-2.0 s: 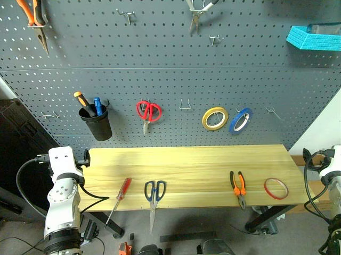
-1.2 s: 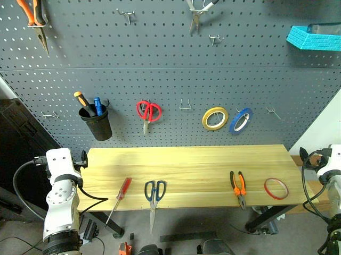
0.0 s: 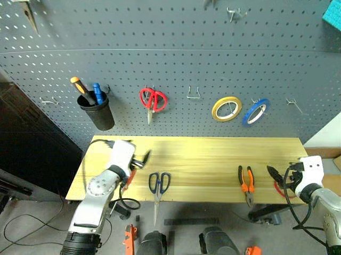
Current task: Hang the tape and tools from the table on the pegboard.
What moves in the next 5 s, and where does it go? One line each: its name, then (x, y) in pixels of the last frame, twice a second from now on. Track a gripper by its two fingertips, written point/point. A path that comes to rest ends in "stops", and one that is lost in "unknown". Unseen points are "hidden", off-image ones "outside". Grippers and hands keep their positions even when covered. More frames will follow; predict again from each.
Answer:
red tape roll: (286, 187) (285, 176) (282, 173) (287, 155) (302, 114) (303, 90) (287, 89) (286, 89) (283, 88) (281, 88) (280, 88)
orange and black pliers: (247, 185) (245, 177) (243, 175) (242, 173) (242, 172) (241, 172) (241, 171) (241, 171) (240, 170) (238, 170) (227, 151)
blue-handled scissors: (158, 192) (153, 190) (152, 189) (151, 188) (151, 188) (150, 189) stops
red-handled screwdriver: (123, 190) (117, 186) (114, 186) (113, 186) (112, 188) (111, 189) (111, 189) hidden hidden hidden hidden
left gripper: (127, 141)/(151, 150) (191, 140)/(202, 161) (206, 140)/(215, 165) (212, 134)/(222, 161) (212, 121)/(223, 148) (210, 111)/(222, 138) (202, 115)/(214, 141) (193, 141)/(197, 167) (193, 142)/(197, 168) (191, 143)/(195, 169) (176, 137)/(184, 160)
right gripper: (267, 165)/(292, 163) (266, 167)/(288, 164) (268, 169)/(284, 166) (274, 156)/(281, 153) (285, 118)/(291, 117) (284, 101)/(293, 98) (262, 123)/(283, 119) (242, 158)/(262, 157) (231, 167)/(248, 163) (228, 168)/(239, 165) (220, 151)/(228, 148)

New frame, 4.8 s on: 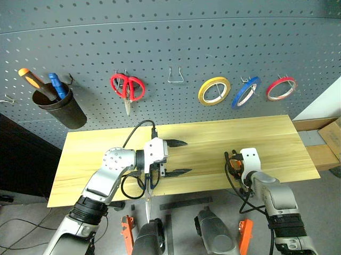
red tape roll: (281, 88) (280, 87) (276, 86) (274, 86) (275, 86) (277, 88) (281, 89) (281, 90) (283, 91) (286, 92) (289, 94)
orange and black pliers: (238, 169) (211, 125) (188, 69) (166, 37) (155, 38) (161, 50) (173, 61) (176, 64) (180, 64) (182, 64) (186, 64)
red-handled screwdriver: hidden (109, 190) (107, 191) (106, 191) (107, 189) (109, 188) (110, 186) (109, 186) (111, 185) (113, 184) (115, 183)
left gripper: (188, 144)/(192, 169) (158, 125)/(170, 146) (135, 110)/(155, 127) (116, 107)/(140, 118) (111, 105)/(136, 115) (115, 101)/(140, 112) (119, 100)/(144, 111) (127, 115)/(149, 124) (127, 186)/(149, 192) (134, 189)/(154, 194) (144, 191)/(157, 193)
right gripper: (230, 167)/(237, 165) (204, 127)/(214, 124) (180, 73)/(194, 70) (158, 42)/(173, 40) (148, 45)/(162, 43) (153, 58)/(171, 53) (164, 77)/(186, 68) (176, 100)/(200, 92) (184, 163)/(197, 142) (185, 168)/(196, 146) (185, 173)/(196, 150)

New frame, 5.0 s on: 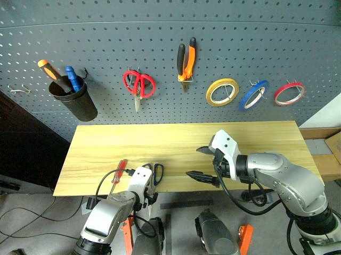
red tape roll: (289, 94) (292, 94) (295, 95) (298, 95) (298, 95) (297, 94) (292, 92) stops
orange and black pliers: (186, 64) (188, 64) (191, 63) (194, 63) (193, 63) (192, 61) (187, 61) stops
blue-handled scissors: (151, 185) (151, 174) (152, 163) (150, 141) (144, 101) (140, 96) (138, 93) stops
red-handled screwdriver: (115, 183) hidden hidden (116, 183) (116, 183) (115, 182) (113, 183) (113, 183) (113, 183) (110, 182) (106, 146)
left gripper: (144, 191)/(157, 193) (146, 178)/(155, 180) (147, 165)/(152, 167) (145, 144)/(148, 146) (137, 106)/(141, 108) (133, 102)/(137, 104) (113, 131)/(130, 133) (104, 165)/(128, 169) (106, 177)/(126, 182) (108, 171)/(119, 174) (106, 132)/(114, 135)
right gripper: (185, 173)/(196, 150) (188, 172)/(199, 149) (190, 172)/(201, 149) (189, 166)/(200, 141) (183, 149)/(196, 122) (185, 143)/(199, 117) (185, 153)/(199, 130) (178, 163)/(192, 143) (174, 172)/(185, 148) (176, 166)/(188, 142) (175, 149)/(187, 121)

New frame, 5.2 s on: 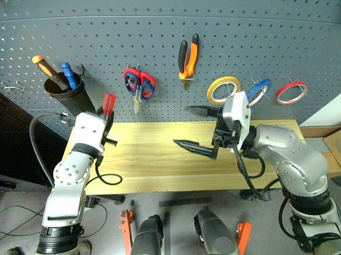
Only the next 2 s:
red tape roll: (291, 92) (288, 91) (290, 92) (289, 94) (277, 96)
orange and black pliers: (187, 62) (185, 62) (186, 62) (188, 63) (180, 71)
blue-handled scissors: (138, 91) (136, 91) (138, 91) (142, 92) (137, 99)
red-handled screwdriver: (104, 123) (52, 37) (58, 79) (61, 94) (61, 101)
left gripper: (105, 108)/(113, 111) (43, 14)/(54, 14) (20, 45)/(47, 42) (84, 17)/(128, 35) (158, 109)/(179, 125)
right gripper: (173, 140)/(185, 108) (181, 134)/(192, 104) (181, 134)/(192, 104) (196, 127)/(208, 100) (215, 140)/(231, 118)

